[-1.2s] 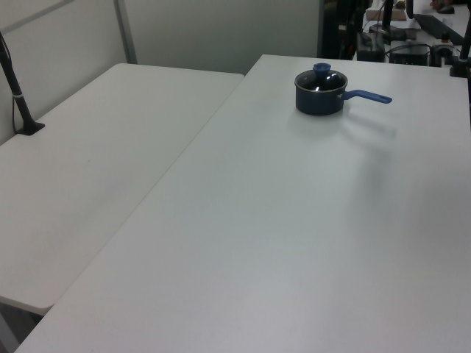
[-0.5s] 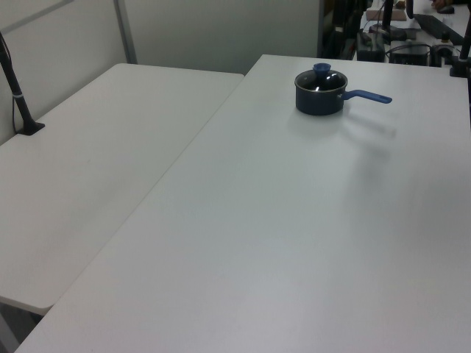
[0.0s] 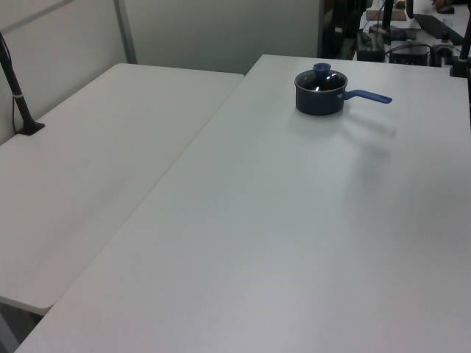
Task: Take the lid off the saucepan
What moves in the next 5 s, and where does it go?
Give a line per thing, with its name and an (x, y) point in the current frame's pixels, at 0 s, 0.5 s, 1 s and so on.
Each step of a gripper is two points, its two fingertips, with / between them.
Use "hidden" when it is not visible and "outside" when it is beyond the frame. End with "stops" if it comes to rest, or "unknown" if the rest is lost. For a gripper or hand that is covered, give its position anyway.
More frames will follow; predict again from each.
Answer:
gripper: (354, 32)/(340, 42) (346, 26)/(330, 35) (342, 31)/(325, 40) (346, 38)/(331, 49) (348, 48)/(336, 61) (333, 61)/(321, 74) (329, 63)/(317, 75) (325, 62)/(312, 74) (324, 65)/(312, 76) stops

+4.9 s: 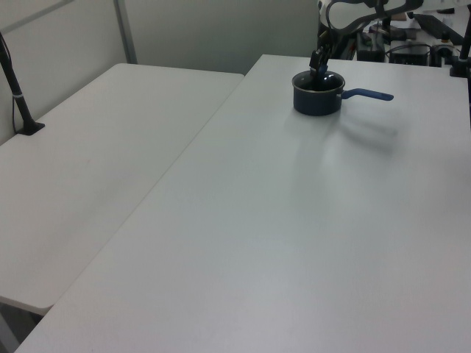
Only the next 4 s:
glass lid with blue knob: (319, 80) (316, 70) (306, 74) (314, 99) (326, 135) (331, 157) (325, 169) (327, 164) (327, 164)
gripper: (322, 67)/(314, 76) (321, 58)/(312, 66) (308, 56)/(301, 64) (314, 83)/(309, 93) (324, 118)/(322, 130) (330, 140)/(325, 154) (327, 152)/(322, 166) (338, 120)/(328, 140) (351, 61)/(338, 76)

